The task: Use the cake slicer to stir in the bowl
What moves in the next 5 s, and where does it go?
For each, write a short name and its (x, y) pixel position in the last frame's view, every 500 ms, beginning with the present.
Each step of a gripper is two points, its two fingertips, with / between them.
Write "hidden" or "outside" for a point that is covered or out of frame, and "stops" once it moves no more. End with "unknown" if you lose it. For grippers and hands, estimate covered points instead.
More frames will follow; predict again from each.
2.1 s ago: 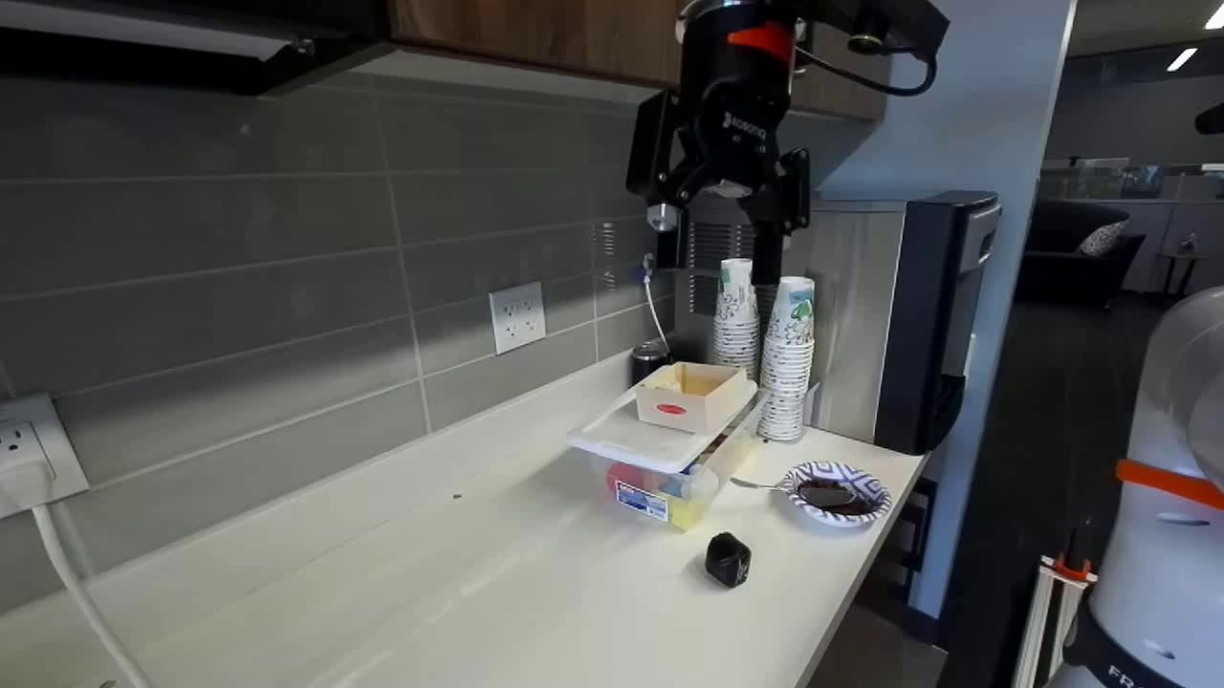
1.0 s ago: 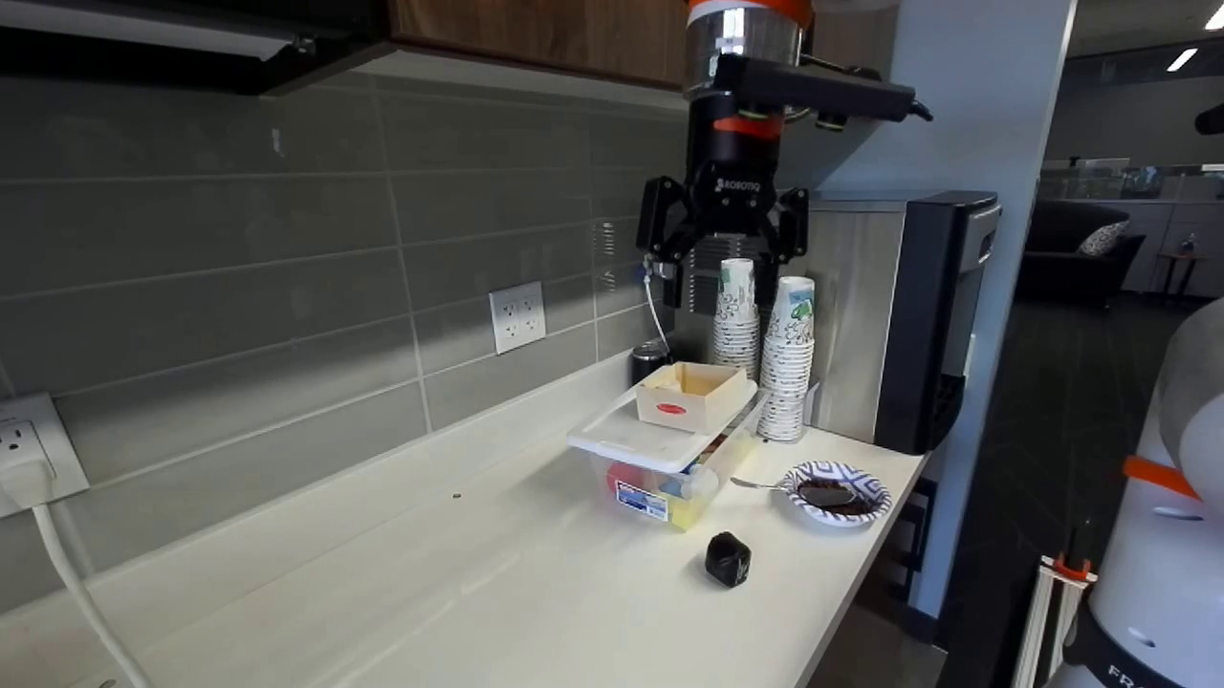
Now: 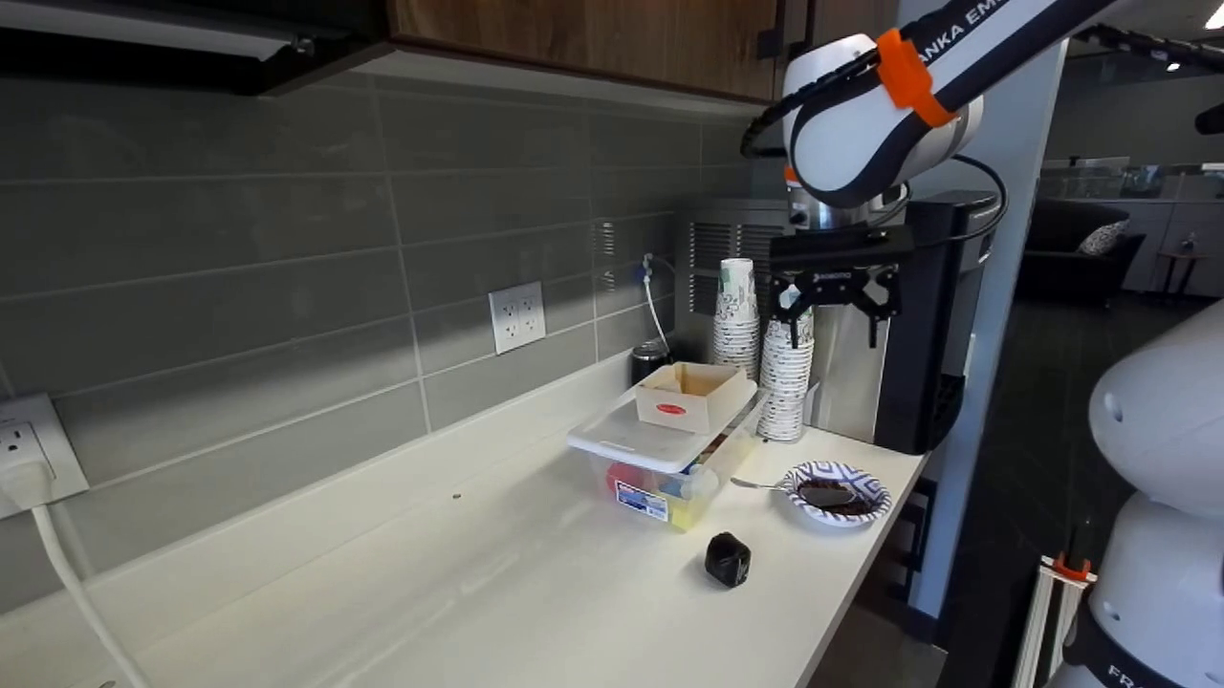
gripper: (870, 344)/(799, 346) (926, 387)/(857, 384) (917, 439)/(860, 427) (853, 444)/(809, 423) (819, 467)/(783, 439) (791, 471)/(764, 439) (791, 472)/(765, 440) (782, 480)/(763, 449) (786, 491)/(773, 461) (770, 491)/(764, 463) (764, 502)/(760, 474)

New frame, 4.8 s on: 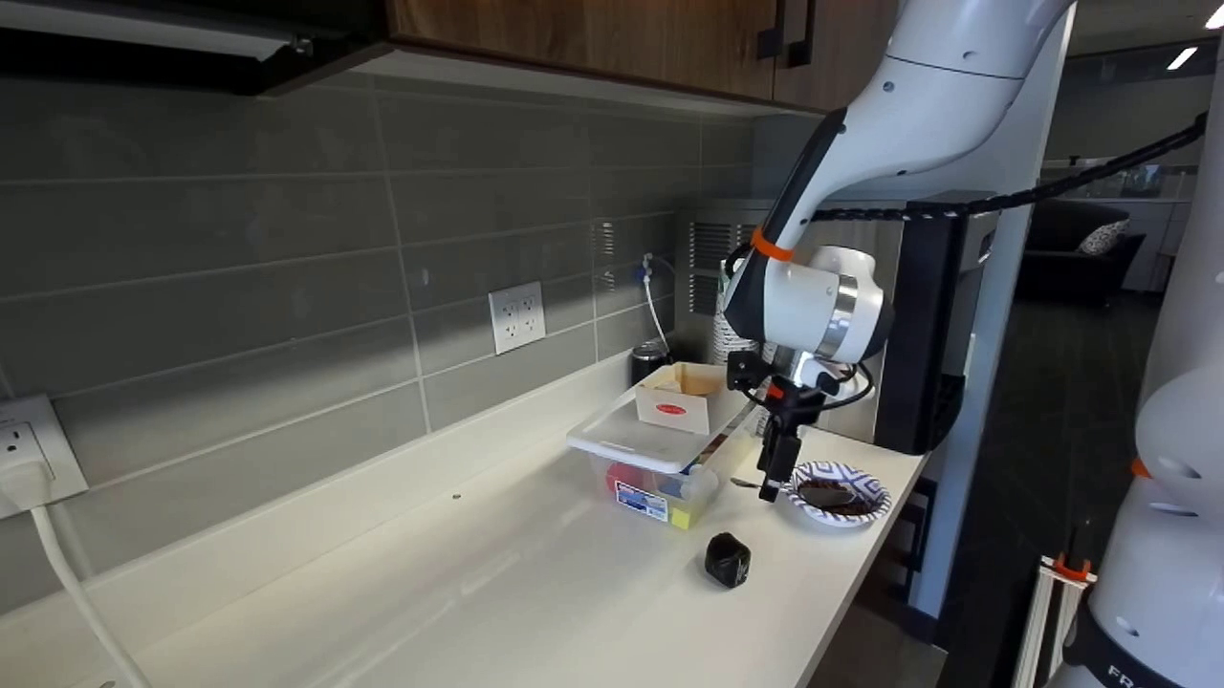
metal cake slicer: (807, 493) (807, 493) (807, 493) (809, 495) (811, 495) (812, 487) (813, 467) (814, 447) (820, 434) (818, 444) (814, 457)
gripper: (767, 499)/(763, 472) (757, 504)/(754, 475) (750, 511)/(748, 486) (739, 498)/(739, 490) (737, 496)/(737, 495) (735, 483)/(735, 482) (746, 461)/(746, 460) (741, 428)/(741, 428) (752, 405)/(752, 405) (755, 412)/(754, 412) (754, 426)/(754, 426)

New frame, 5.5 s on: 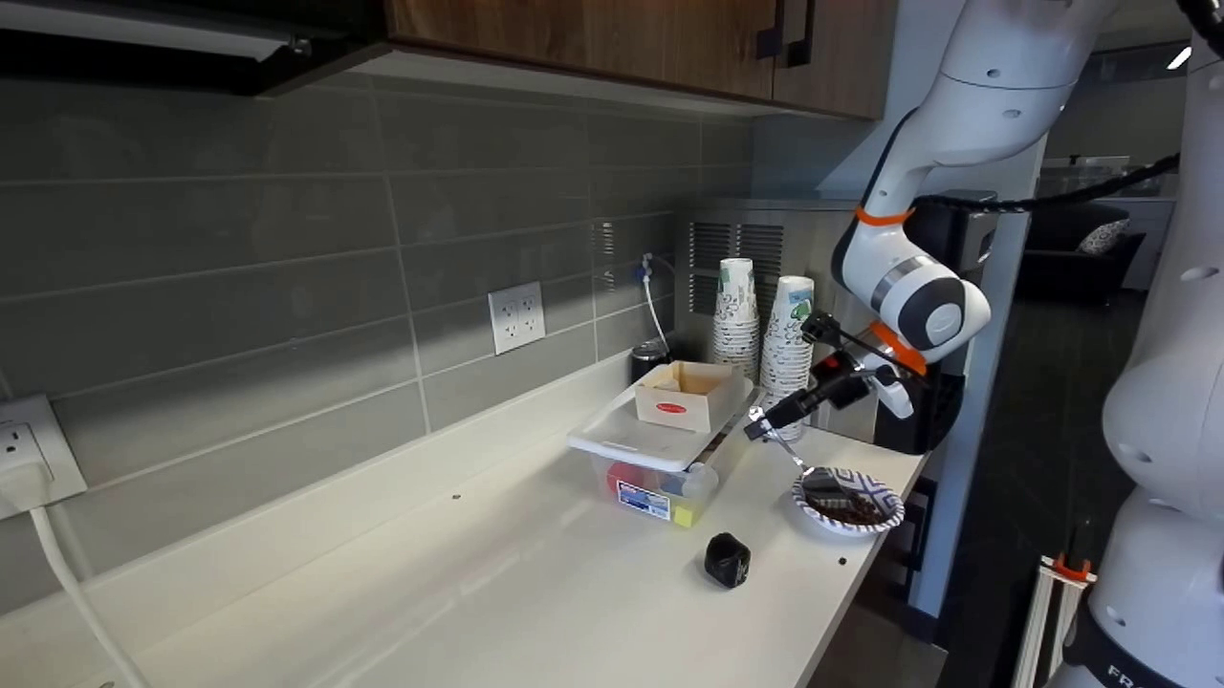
metal cake slicer: (811, 472) (798, 459) (791, 450) (790, 443) (793, 445) (792, 453) (788, 455) (785, 454) (777, 445) (781, 442) (790, 448)
blue patterned paper bowl: (847, 503) (836, 491) (828, 483) stops
gripper: (748, 437)/(748, 437) (736, 425)/(736, 425) (733, 411)/(733, 411) (732, 396)/(732, 395) (737, 400)/(738, 400) (732, 419)/(733, 418) (730, 427)/(730, 426) (726, 424)/(726, 424) (719, 406)/(720, 406) (724, 403)/(725, 402) (733, 413)/(733, 413)

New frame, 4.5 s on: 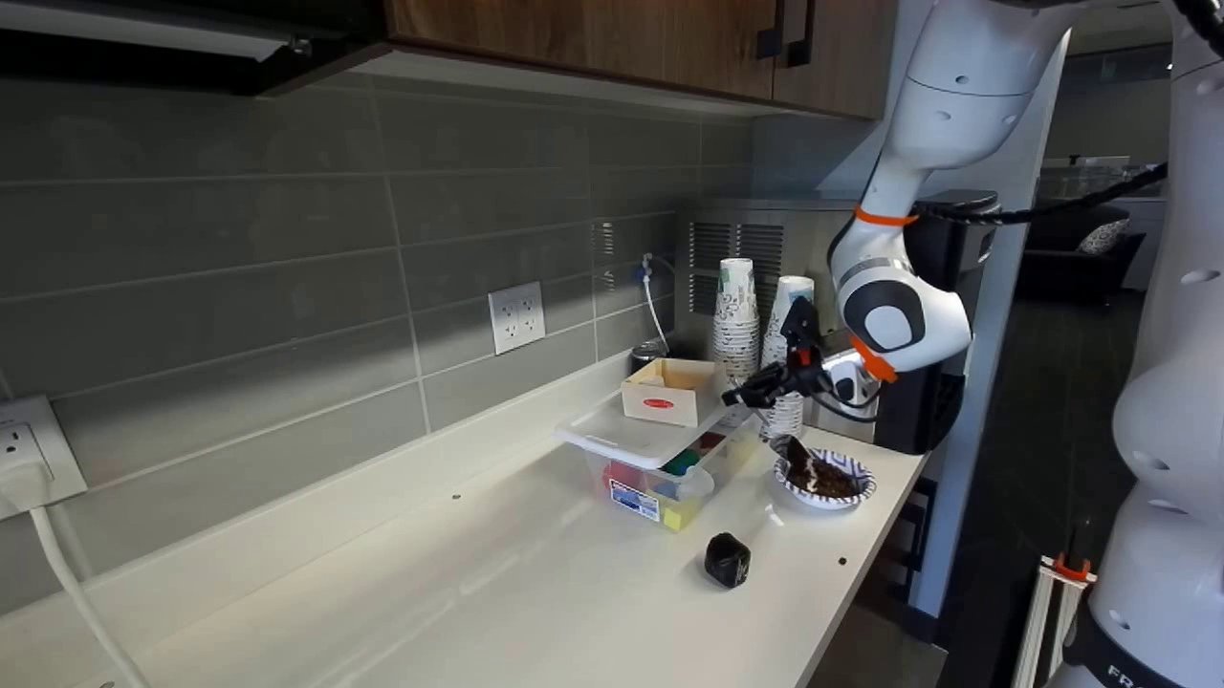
gripper: (724, 402)/(724, 401) (732, 413)/(733, 412) (732, 423)/(732, 422) (728, 431)/(728, 430) (717, 430)/(717, 430) (715, 405)/(715, 405) (725, 402)/(725, 401) (728, 421)/(728, 421) (725, 433)/(725, 433) (716, 412)/(716, 411) (715, 396)/(715, 395)

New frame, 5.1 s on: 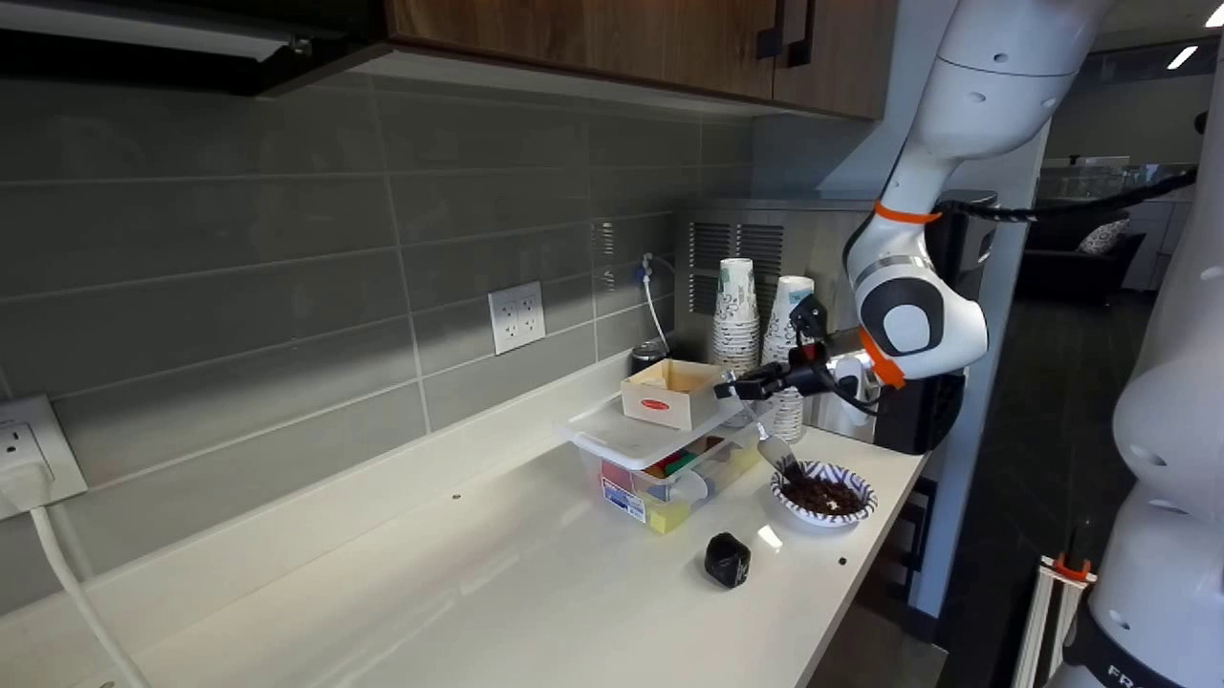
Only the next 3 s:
metal cake slicer: (769, 440) (778, 438) (781, 449) (777, 460) (770, 467) (771, 472) (796, 490)
gripper: (715, 395)/(716, 394) (722, 390)/(722, 390) (728, 405)/(729, 404) (719, 423)/(719, 423) (706, 436)/(706, 436) (697, 447)/(697, 445) (695, 451)/(697, 430)

